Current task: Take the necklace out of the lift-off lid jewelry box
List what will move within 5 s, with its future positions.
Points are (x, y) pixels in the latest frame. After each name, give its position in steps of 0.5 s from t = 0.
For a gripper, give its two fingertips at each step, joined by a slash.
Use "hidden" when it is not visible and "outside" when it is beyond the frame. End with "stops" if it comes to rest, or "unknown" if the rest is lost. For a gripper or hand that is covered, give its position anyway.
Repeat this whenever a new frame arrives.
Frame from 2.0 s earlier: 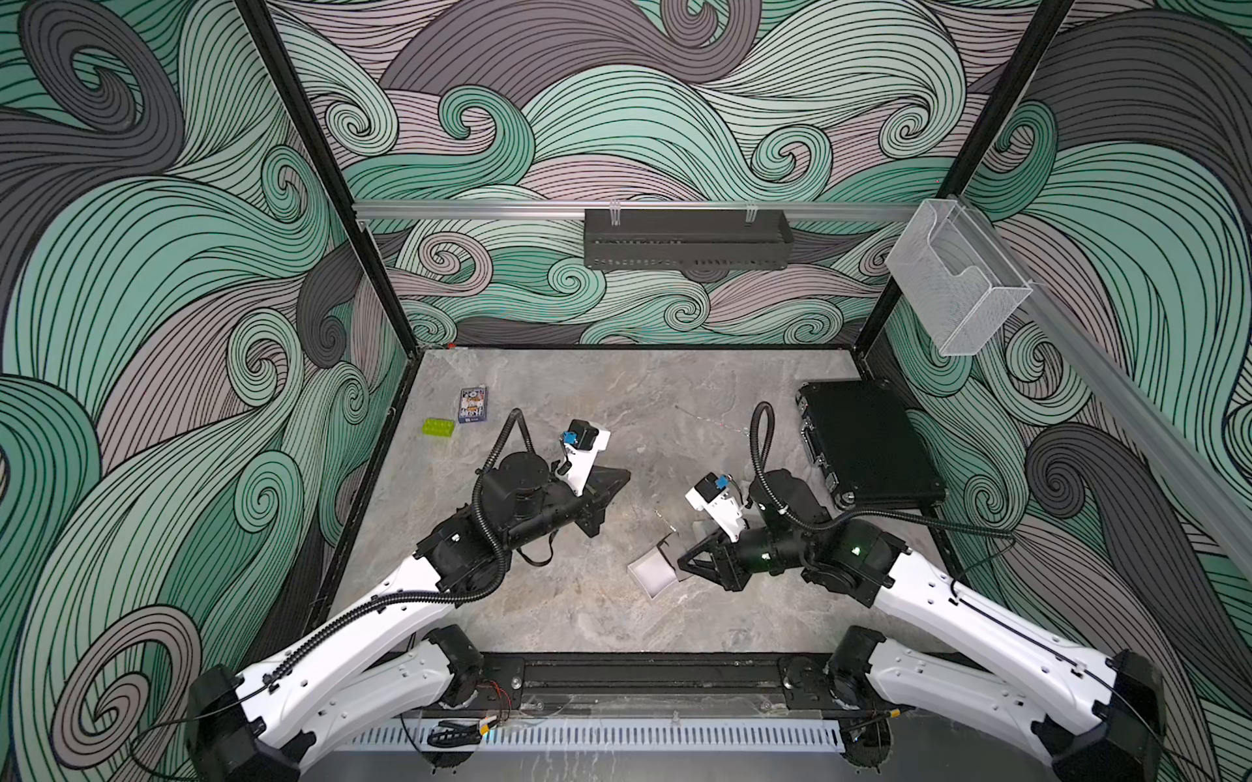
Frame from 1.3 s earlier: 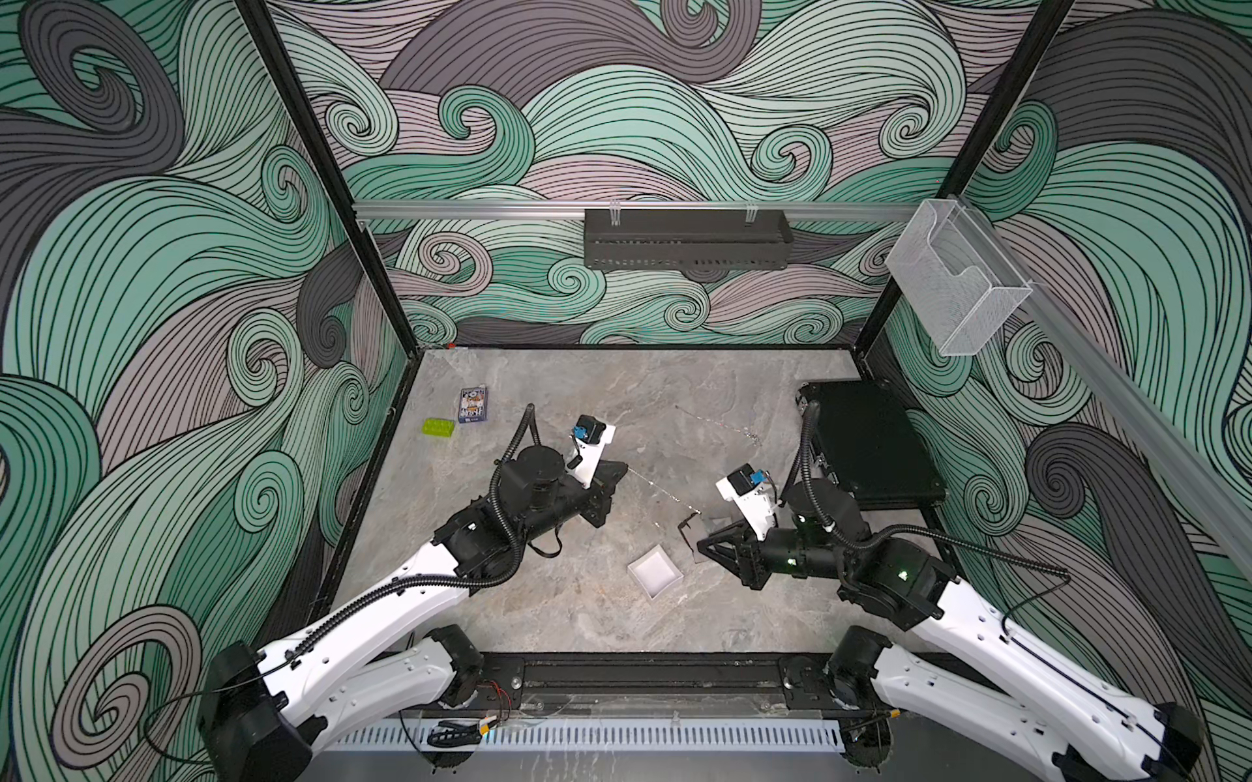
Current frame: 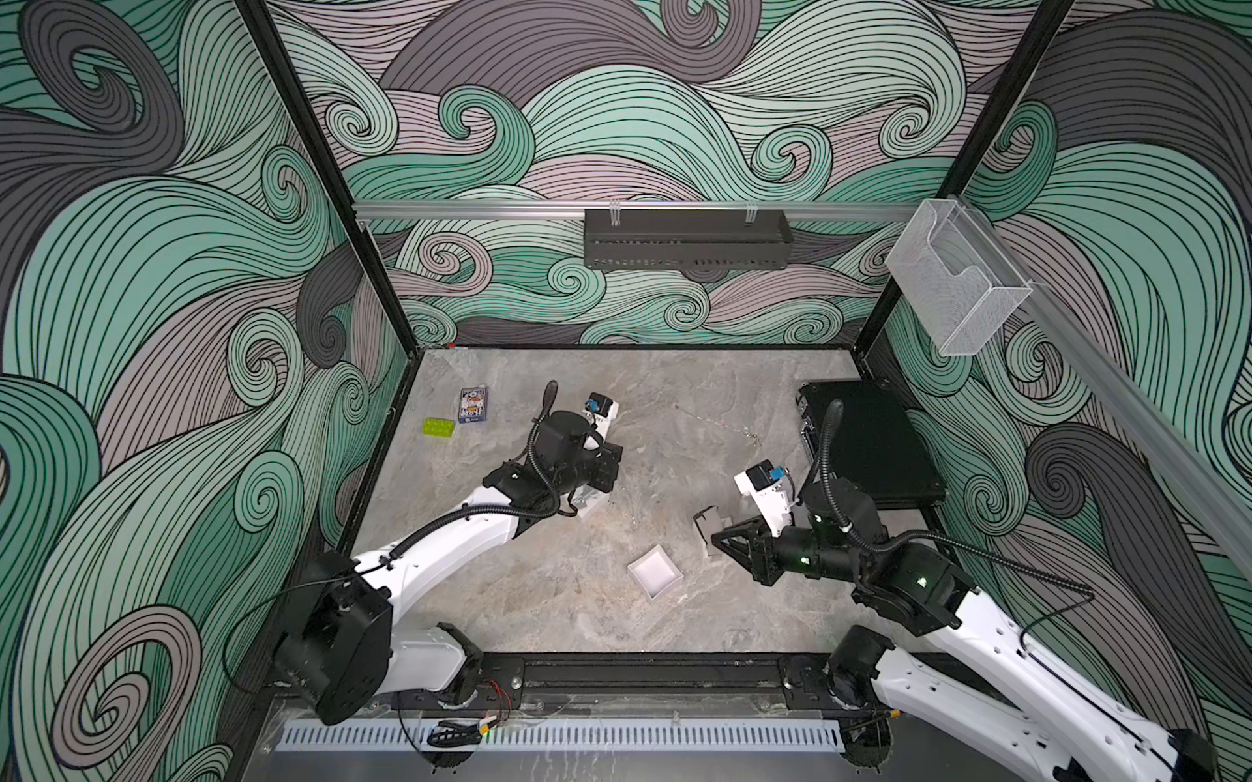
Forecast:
gray square foam insert: (710, 528) (710, 541) (707, 547) (707, 549) (708, 554) (703, 560) (685, 566) (667, 572) stops
thin silver necklace: (624, 475) (624, 431) (630, 411) (647, 419) (655, 430) stops
robot's left gripper: (618, 449)/(620, 450) (622, 415)/(624, 416) (629, 391)/(631, 391) (666, 420)/(668, 420) (669, 445)/(681, 447) (643, 444)/(661, 449) (563, 482)/(596, 488) (539, 502)/(574, 505) stops
robot's right gripper: (713, 540)/(717, 536) (715, 557)/(719, 554) (710, 562)/(715, 559) (710, 565)/(715, 562) (711, 567)/(716, 564) (707, 576)/(712, 574) (674, 578)/(679, 575) (657, 580)/(662, 577) (660, 580)/(667, 576) (656, 577)/(673, 565) (662, 574)/(664, 572)

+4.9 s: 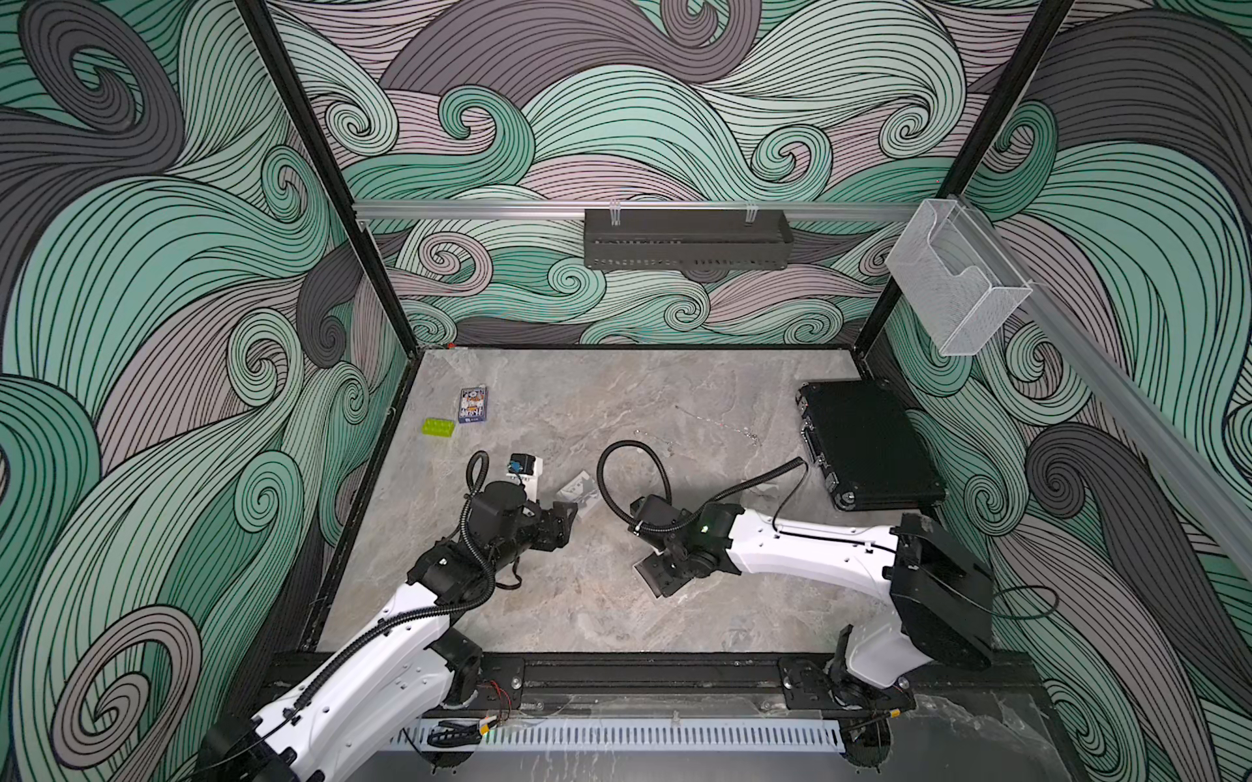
white box lid with bow: hidden hidden hidden hidden (716, 538) (716, 538) (716, 538) (706, 536) (689, 544) (676, 553) (668, 559)
robot's left gripper: (539, 503)/(575, 506) (539, 504)/(574, 507) (539, 503)/(574, 507) (538, 504)/(573, 507) (540, 505)/(575, 509) (553, 515)/(587, 520) (564, 525)/(598, 535) (577, 552)/(607, 567) (595, 577)/(614, 590) (615, 587)/(623, 593) (626, 592)/(628, 594)
robot's right gripper: (661, 572)/(665, 570) (661, 578)/(665, 575) (655, 567)/(659, 564) (644, 571)/(650, 566) (676, 526)/(711, 510) (706, 539)/(748, 527) (700, 549)/(737, 537) (695, 548)/(727, 538) (680, 551)/(708, 541) (672, 569)/(698, 559) (664, 572)/(690, 561)

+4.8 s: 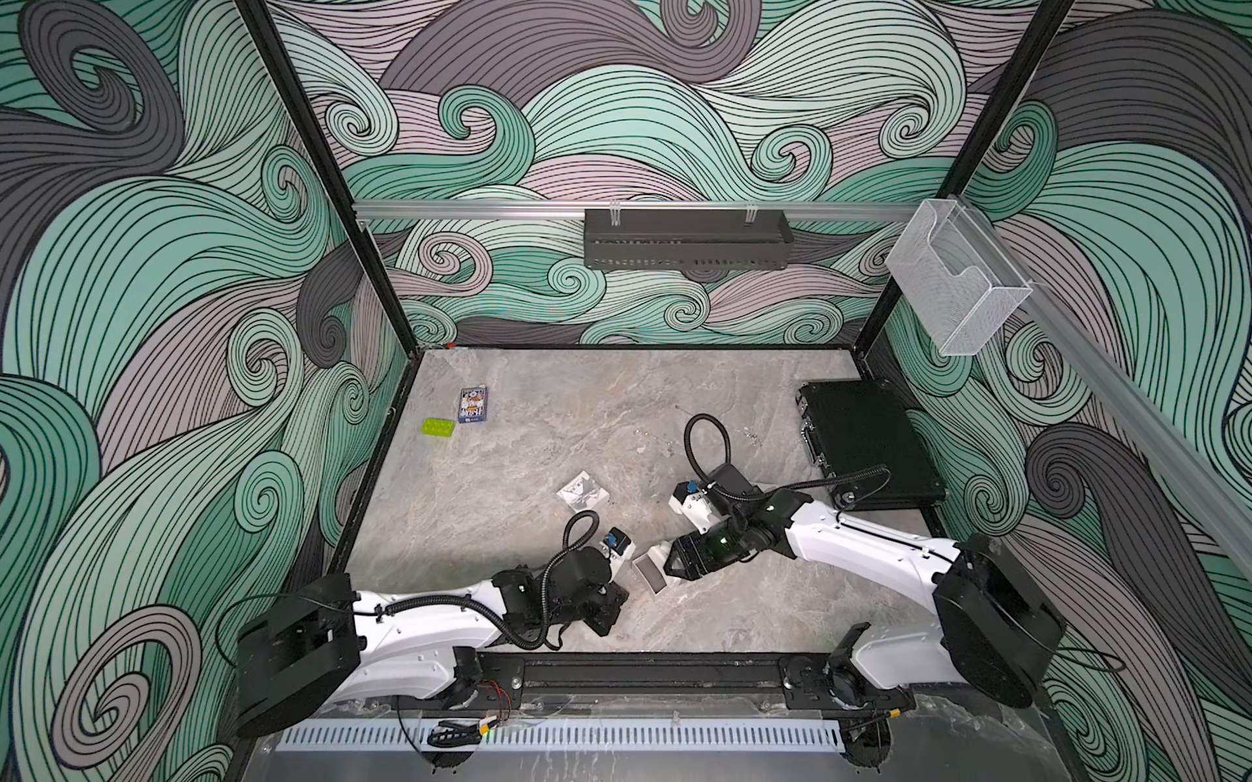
robot's left gripper: (623, 594)/(627, 596) (625, 588)/(627, 589) (633, 583)/(635, 584) (635, 580)/(637, 581) (633, 575)/(635, 577) (635, 573)/(637, 575) (636, 574)/(638, 575) (635, 572)/(637, 573) (627, 571)/(629, 572) (617, 574)/(619, 575) (613, 577)/(614, 578)

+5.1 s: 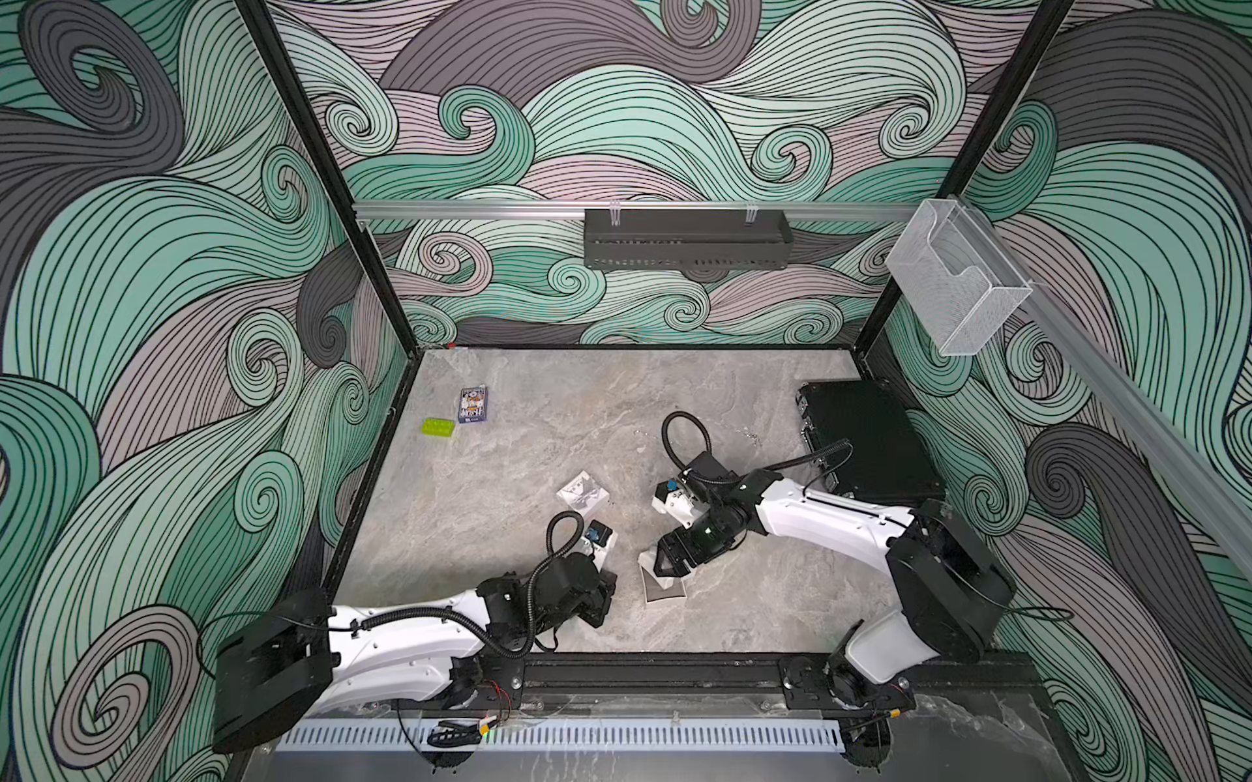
white box lid with bow: (661, 565) (661, 561) (696, 524) (706, 539) (707, 542) stops
robot's right gripper: (657, 573)/(685, 558) (662, 568)/(686, 555) (692, 534)/(721, 525) (698, 539)/(731, 531) (699, 545)/(729, 537) (695, 548)/(729, 539) stops

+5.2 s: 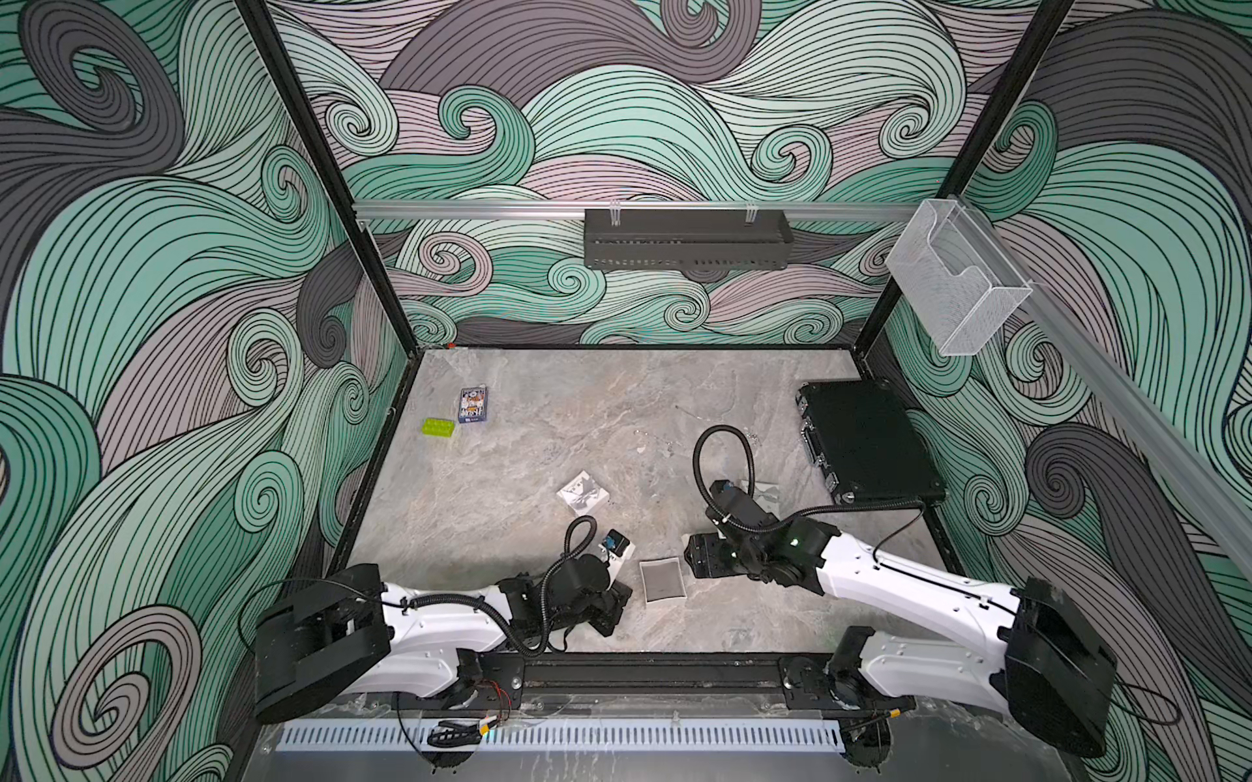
white box lid with bow: (702, 555) (691, 565) (681, 567) (675, 569) (673, 569) (674, 572) (675, 574) (675, 576) (670, 577) (665, 579) hidden
robot's right gripper: (687, 556)/(723, 552) (675, 567)/(710, 566) (667, 568)/(702, 569) (662, 570)/(697, 572) (658, 572)/(693, 574) (655, 578)/(690, 579) (658, 574)/(693, 576) (662, 576)/(698, 580) (657, 578)/(693, 583) (646, 577)/(682, 579) (638, 580)/(679, 577)

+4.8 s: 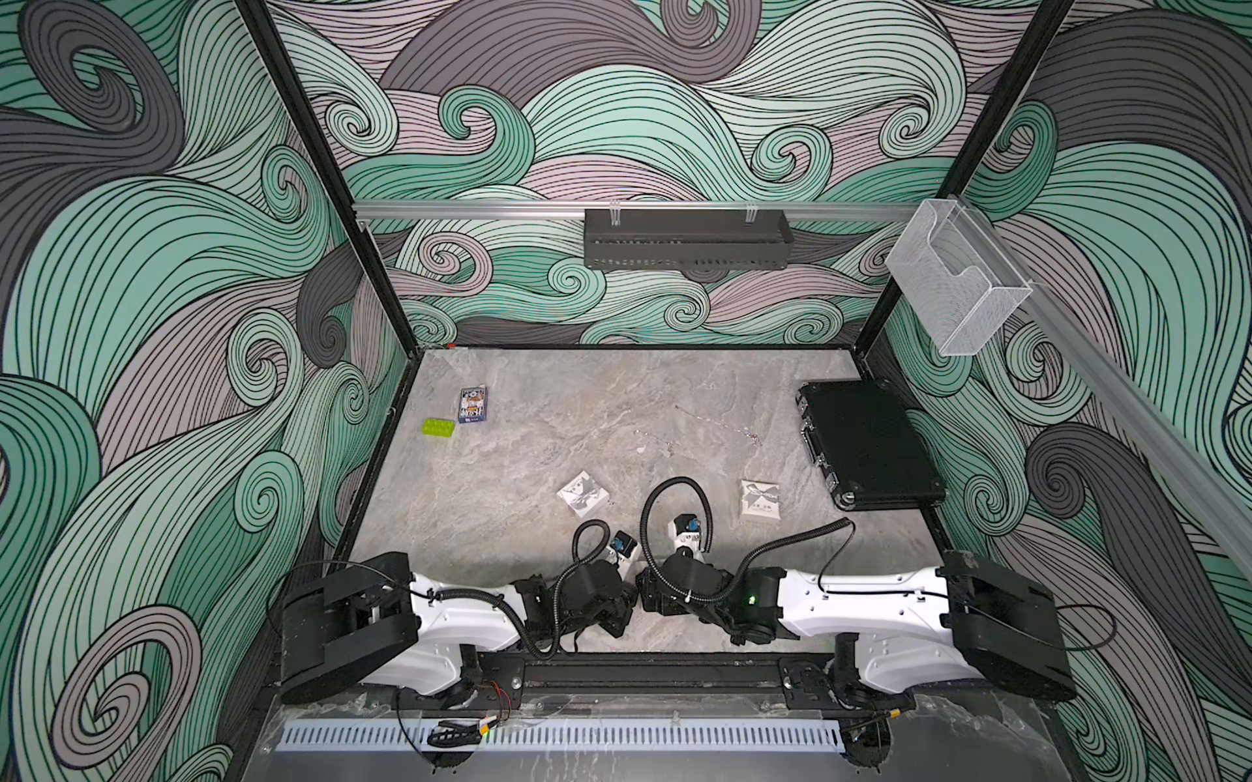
white jewelry box base: hidden hidden (657, 584) (653, 581) (648, 578) (650, 577) (650, 577) (632, 572) stops
white box lid with bow: hidden hidden (657, 581) (653, 579) (648, 576) (650, 575) (650, 575) (632, 568) stops
robot's left gripper: (635, 591)/(637, 593) (635, 587)/(637, 589) (623, 582)/(625, 583) (608, 571)/(611, 572) (606, 568)/(608, 569) (585, 536)/(587, 536) (589, 526)/(591, 526) (589, 547)/(592, 548) (586, 567)/(588, 567) (595, 575)/(598, 575) (608, 567)/(610, 567)
robot's right gripper: (637, 580)/(677, 579) (646, 564)/(686, 561) (661, 587)/(691, 580) (652, 580)/(677, 571) (646, 578)/(673, 566) (663, 597)/(694, 586) (647, 612)/(677, 605) (635, 560)/(663, 558) (632, 561)/(659, 560) (629, 574)/(656, 572) (621, 576)/(648, 574)

